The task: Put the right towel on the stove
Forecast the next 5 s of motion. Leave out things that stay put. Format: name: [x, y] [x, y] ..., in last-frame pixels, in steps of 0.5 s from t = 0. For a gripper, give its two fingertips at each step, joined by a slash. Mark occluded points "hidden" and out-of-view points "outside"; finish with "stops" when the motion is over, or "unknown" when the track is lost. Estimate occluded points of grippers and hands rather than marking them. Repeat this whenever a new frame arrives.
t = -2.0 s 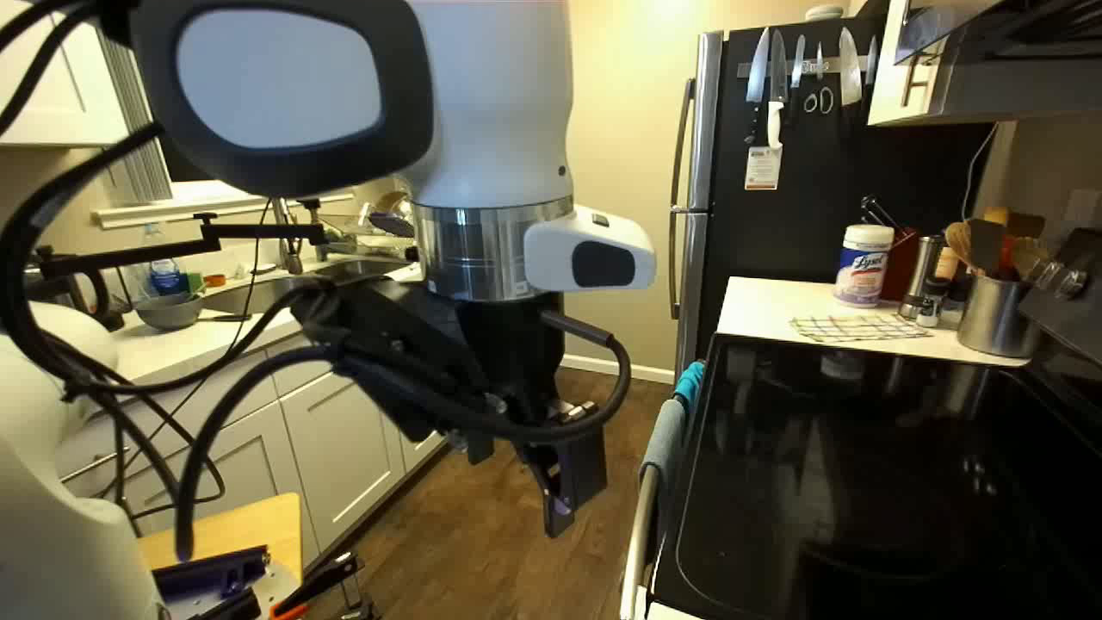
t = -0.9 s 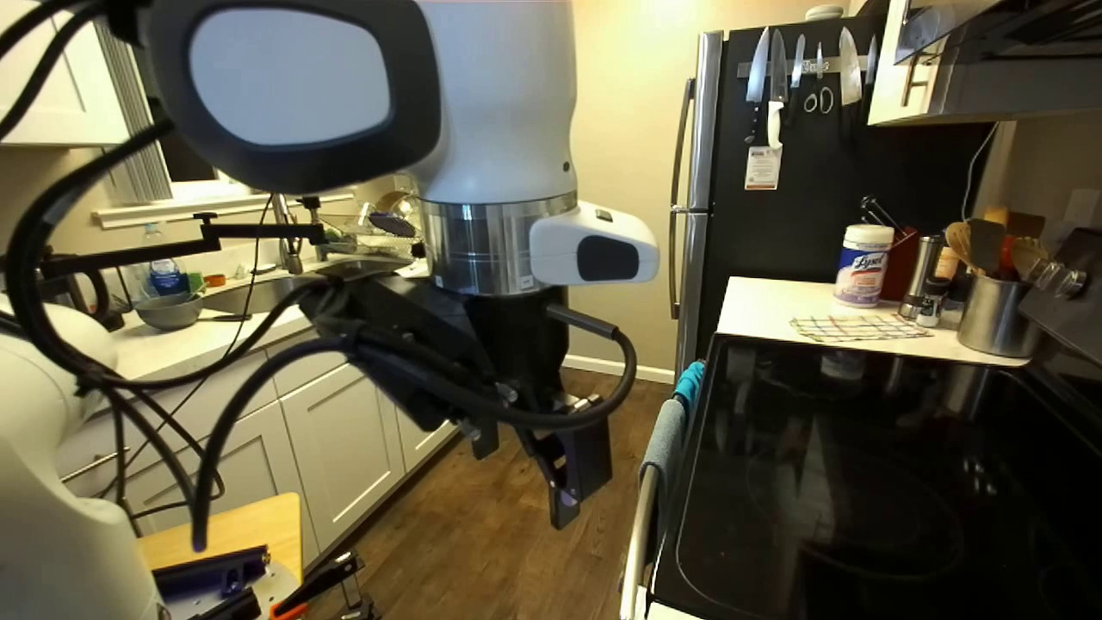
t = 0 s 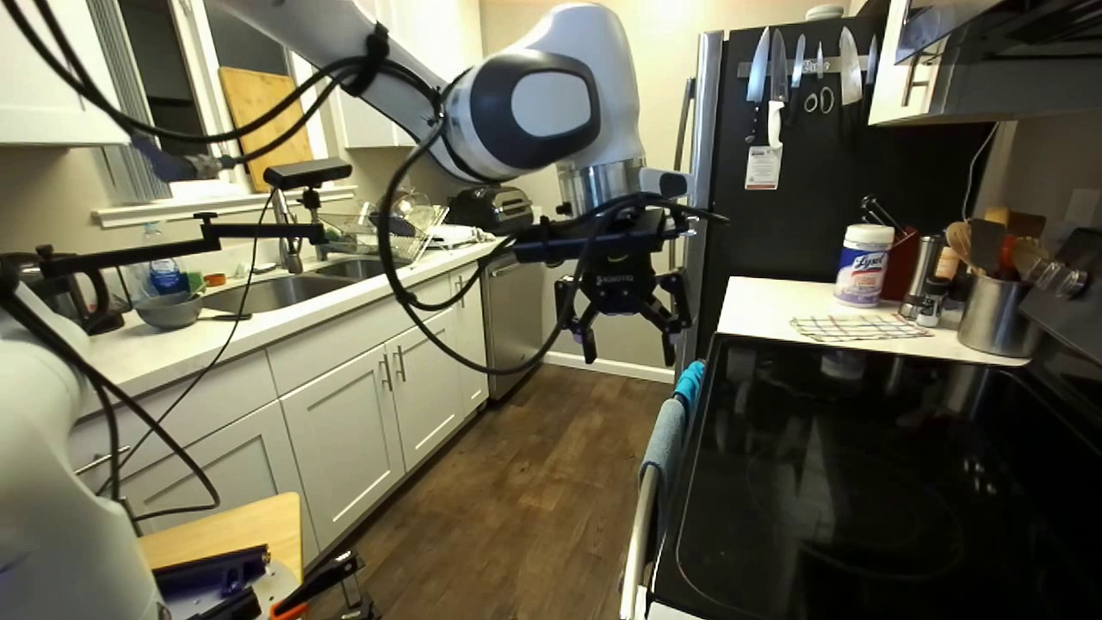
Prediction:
gripper: [667, 364]/[595, 363] [670, 383]/[606, 383] [658, 395]/[600, 394] [666, 402]/[612, 403] [670, 410]/[619, 412] [668, 410]/[619, 412] [669, 409]/[619, 411] [668, 403]/[620, 406] [664, 403]/[617, 405] [653, 411]/[609, 408] [658, 416]/[615, 410]

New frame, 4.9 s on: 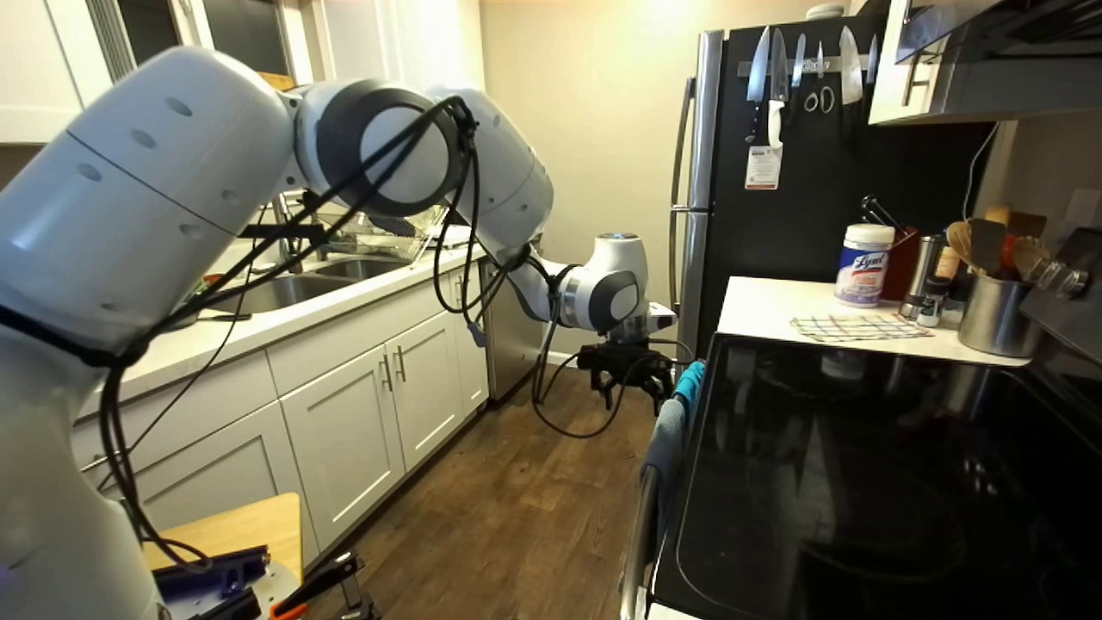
grey-blue towel: [663, 458] [663, 458] [663, 458] [663, 458] [663, 458] [663, 458] [663, 458] [661, 455] [659, 437] [656, 419] [666, 405]
gripper: [655, 414]/[612, 409] [670, 422]/[626, 415] [678, 423]/[635, 416] [679, 422]/[636, 415] [677, 424]/[637, 417] [675, 425]/[654, 422] [667, 417]/[663, 417] [667, 415]/[663, 415] [666, 388]/[662, 387] [664, 348]/[660, 348] [684, 316]/[680, 317]

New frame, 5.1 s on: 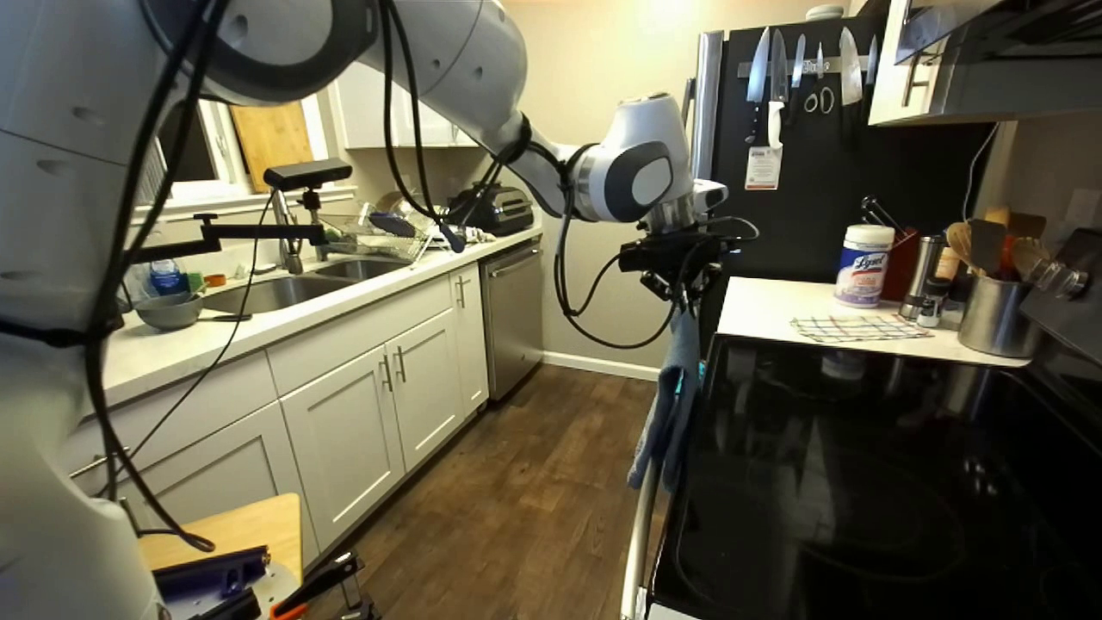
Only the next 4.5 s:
grey-blue towel: [668, 403] [705, 410] [742, 417] [778, 428] [807, 438] [826, 462] stops
gripper: [691, 316]/[686, 317] [766, 334]/[760, 334] [837, 362]/[830, 362] [889, 386]/[882, 385] [926, 380]/[917, 380] [941, 378]/[891, 378] [906, 358]/[831, 360] [812, 332]/[753, 331] [722, 320]/[674, 316] [677, 328]/[634, 319]

